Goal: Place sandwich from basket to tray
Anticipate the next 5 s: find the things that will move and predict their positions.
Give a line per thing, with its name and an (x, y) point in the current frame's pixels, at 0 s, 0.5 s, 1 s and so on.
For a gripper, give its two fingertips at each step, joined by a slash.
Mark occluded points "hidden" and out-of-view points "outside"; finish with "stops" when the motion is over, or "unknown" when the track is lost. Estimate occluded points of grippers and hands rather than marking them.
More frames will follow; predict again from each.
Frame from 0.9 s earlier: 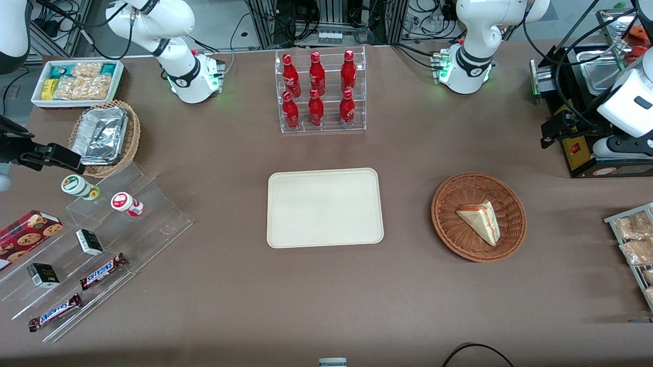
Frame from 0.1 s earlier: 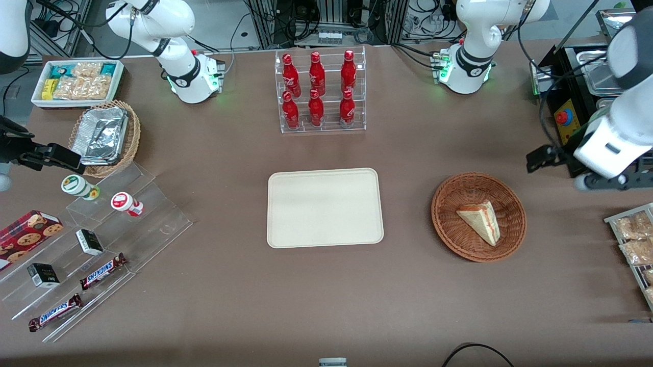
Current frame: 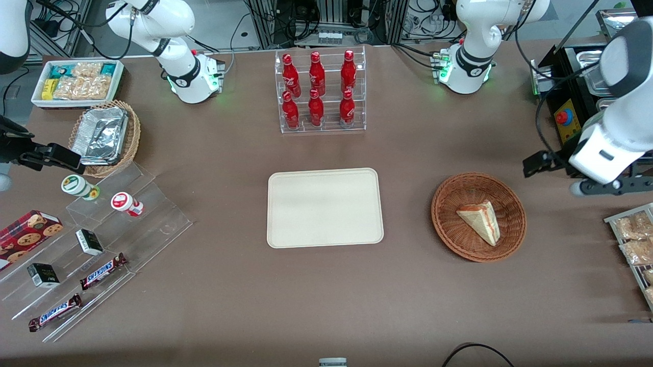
triangular sandwich: (481, 221) (481, 221) (481, 221) (481, 221) (481, 221) (479, 223) (455, 220) (416, 216) (356, 209) (329, 206) (319, 204)
gripper: (526, 174)/(565, 171) (500, 206)/(528, 193) (483, 212)/(505, 198) (477, 217)/(499, 203) (473, 219)/(495, 206) (477, 218)/(486, 213) (472, 212)/(478, 210) (412, 203)/(417, 202) (353, 192)/(358, 192) (326, 194)/(331, 195) (318, 193)/(322, 193)

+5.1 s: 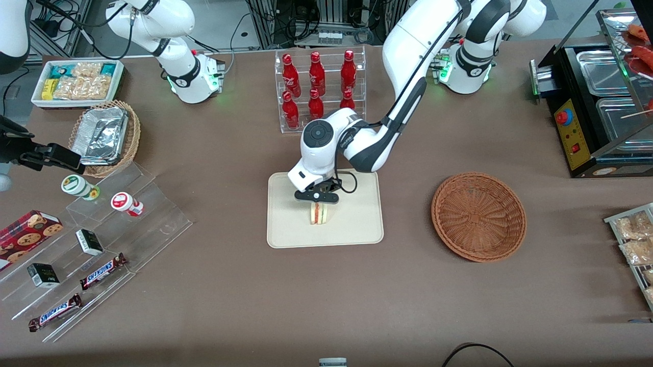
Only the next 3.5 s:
gripper: (318, 193)/(323, 193) (321, 194)/(326, 194) (316, 193)/(329, 194) (300, 195)/(328, 195) (329, 204)/(361, 198) (401, 204)/(436, 196) (488, 182)/(526, 180) (533, 154)/(573, 155)

